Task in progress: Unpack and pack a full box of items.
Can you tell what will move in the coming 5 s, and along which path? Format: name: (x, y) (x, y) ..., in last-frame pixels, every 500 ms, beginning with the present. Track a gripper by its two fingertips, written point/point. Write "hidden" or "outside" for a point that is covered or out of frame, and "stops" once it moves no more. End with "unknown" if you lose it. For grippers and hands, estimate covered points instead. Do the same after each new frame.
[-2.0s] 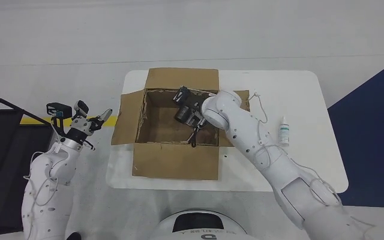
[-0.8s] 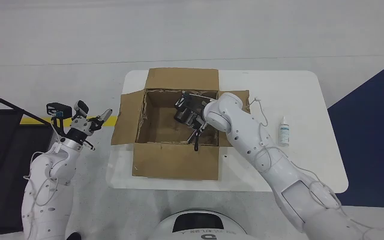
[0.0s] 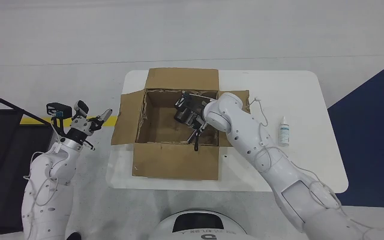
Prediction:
silver flanged metal cylinder: hidden hidden hidden hidden hidden hidden (228, 101) (292, 115) (308, 126) (308, 132) (305, 132)
robot's right gripper: (188, 130)/(206, 104) (181, 134)/(198, 106) (180, 130)/(197, 102) (179, 130)/(196, 104) (185, 125)/(193, 113) (180, 117)/(190, 103) (215, 101)/(231, 88) (291, 108)/(309, 108) (312, 125)/(324, 130) (302, 125)/(318, 130) (298, 128)/(313, 132)

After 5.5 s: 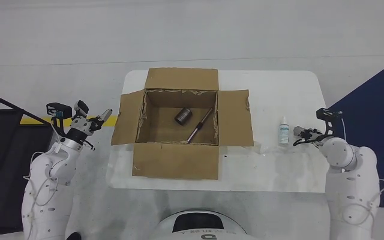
robot's right gripper: (296, 129)/(311, 133) (294, 130)/(310, 133) (292, 130)/(311, 135) (288, 130)/(314, 136) (288, 131)/(312, 136) (291, 126)/(322, 135) (288, 119)/(317, 125) (276, 95)/(308, 95) (233, 98)/(265, 85) (207, 101)/(238, 83) (172, 127)/(193, 100)

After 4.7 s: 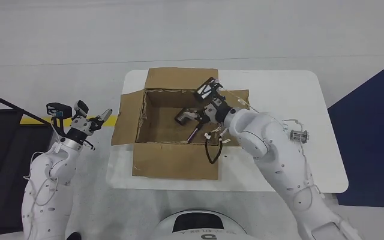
robot's right gripper: (183, 115)/(211, 89) (168, 129)/(185, 106) (172, 122)/(185, 107) (173, 122)/(185, 106) (176, 121)/(186, 109) (178, 118)/(184, 110) (180, 113)/(181, 112) (181, 122)/(187, 113) (180, 119)/(186, 109) (182, 116)/(188, 109) (185, 106)/(185, 106)

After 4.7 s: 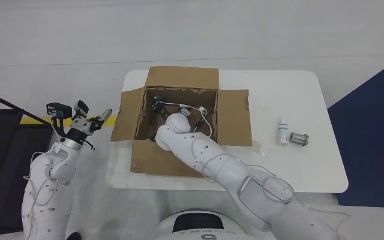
dark metal sleeve: hidden (182, 113) (200, 108) (273, 109) (320, 144) (313, 148) (306, 153) (302, 154) stops
robot's right gripper: (184, 110)/(186, 107) (183, 109)/(183, 109) (193, 100)/(194, 100) (289, 109)/(289, 109) (334, 153)/(334, 153) (324, 154)/(324, 154) (317, 153)/(317, 154) (312, 154)/(312, 154) (302, 151)/(315, 156) (311, 144)/(328, 151) (252, 103)/(267, 99)

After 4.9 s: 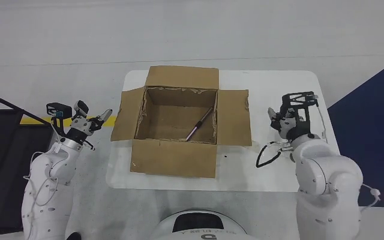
robot's right gripper: (269, 109)/(284, 107) (194, 110)/(205, 99) (180, 121)/(205, 93) (179, 125)/(206, 103) (178, 125)/(206, 104) (179, 123)/(205, 114) (183, 121)/(203, 117) (189, 124)/(203, 122) (194, 125)/(202, 124) (192, 122)/(192, 122) (189, 127)/(192, 125)

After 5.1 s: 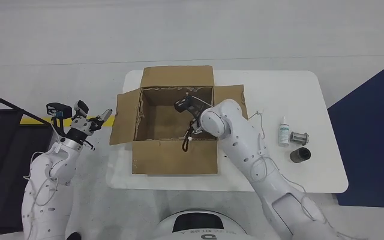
robot's right gripper: (189, 129)/(193, 126) (184, 135)/(201, 119) (186, 129)/(209, 109) (185, 132)/(203, 113) (185, 128)/(200, 115) (188, 125)/(204, 119) (191, 123)/(206, 121) (196, 121)/(200, 121) (194, 117)/(195, 117) (193, 110)/(194, 110) (194, 111)/(194, 111)

